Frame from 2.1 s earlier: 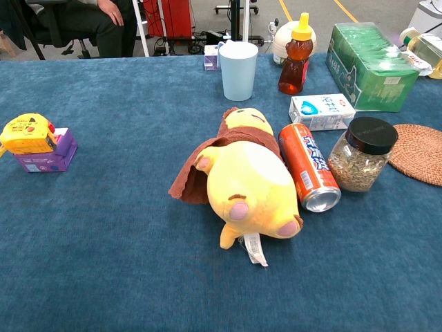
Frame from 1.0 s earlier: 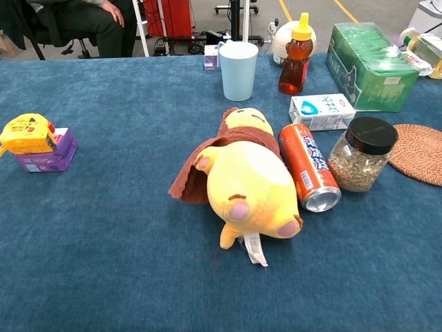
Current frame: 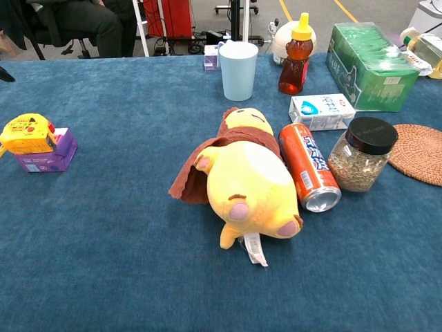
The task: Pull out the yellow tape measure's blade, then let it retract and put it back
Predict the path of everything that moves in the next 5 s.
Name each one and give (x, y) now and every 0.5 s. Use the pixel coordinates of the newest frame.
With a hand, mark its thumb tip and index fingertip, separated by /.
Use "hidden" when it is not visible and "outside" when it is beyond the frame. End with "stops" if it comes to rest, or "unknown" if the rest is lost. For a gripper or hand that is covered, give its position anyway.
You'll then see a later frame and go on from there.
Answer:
yellow tape measure: (28, 134) (28, 134) (28, 134) (37, 126) (59, 110) (108, 96) (165, 86) (214, 80) (230, 80) (246, 76) (256, 83)
left robot hand: (0, 124)/(14, 80) (8, 153)/(46, 109) (23, 152)/(53, 120) (34, 142)/(57, 114) (55, 128)/(81, 101) (101, 115)/(133, 88) (156, 104)/(190, 74) (204, 98)/(237, 66) (222, 97)/(250, 65) (240, 93)/(263, 59) (251, 100)/(273, 66)
right robot hand: outside outside outside outside outside outside (416, 97)/(422, 29) (355, 95)/(372, 27) (300, 105)/(317, 38) (264, 101)/(284, 36) (261, 99)/(284, 36)

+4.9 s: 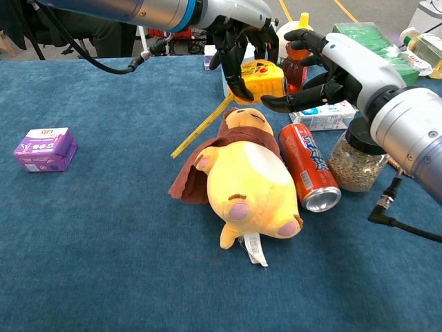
yellow tape measure: (257, 82) (252, 87) (243, 91) (240, 91) (230, 90) (229, 88) (230, 88) (223, 85) (203, 76) (176, 73) (143, 72)
left robot hand: (252, 99)/(274, 65) (247, 105)/(270, 71) (238, 108)/(259, 75) (234, 107)/(255, 75) (224, 106)/(246, 75) (224, 104)/(245, 73) (225, 104)/(246, 73) (218, 100)/(239, 69) (198, 92)/(219, 62) (171, 89)/(193, 60) (137, 86)/(161, 60)
right robot hand: (261, 99)/(284, 36) (260, 98)/(284, 36) (261, 96)/(288, 35) (265, 96)/(290, 37) (274, 90)/(291, 44) (281, 85)/(284, 69) (287, 82)/(289, 77) (292, 80)/(294, 74) (304, 78)/(306, 71) (323, 68)/(325, 61) (351, 57)/(353, 50)

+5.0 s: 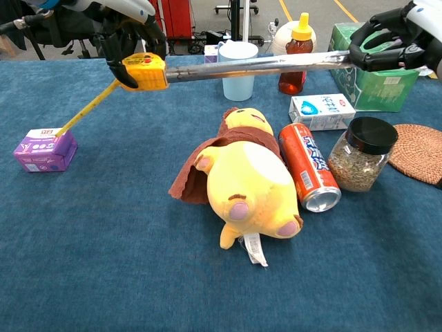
yellow tape measure: (143, 72) (105, 74) (77, 76) (77, 76) (113, 76) (170, 77) (175, 74) (106, 71) (33, 105) (14, 125) (26, 134)
left robot hand: (137, 86)/(161, 60) (99, 88)/(125, 64) (72, 89)/(99, 67) (71, 90)/(99, 67) (108, 90)/(134, 65) (165, 91)/(186, 64) (172, 89)/(193, 61) (97, 88)/(127, 59) (25, 122)/(58, 95) (4, 142)/(36, 116) (21, 149)/(48, 124)
right robot hand: (351, 57)/(353, 50) (379, 46)/(381, 39) (403, 40)/(405, 33) (410, 41)/(413, 33) (376, 41)/(378, 33) (317, 46)/(310, 44) (304, 36)/(345, 12) (324, 44)/(364, 10) (323, 56)/(348, 5) (326, 61)/(348, 5) (331, 59)/(353, 3)

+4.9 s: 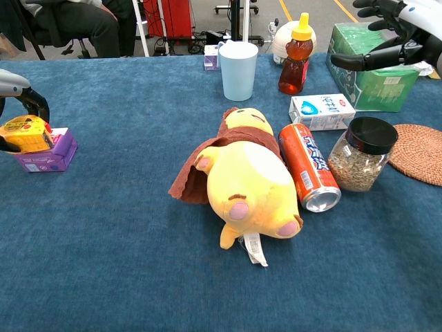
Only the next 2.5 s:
left robot hand: (20, 150)/(47, 124) (26, 145)/(52, 120) (20, 142)/(59, 103) (3, 96)/(31, 59) outside outside
right robot hand: (331, 59)/(353, 3) (331, 57)/(354, 3) (332, 56)/(354, 3) (344, 58)/(361, 1) (381, 81)/(387, 42) outside

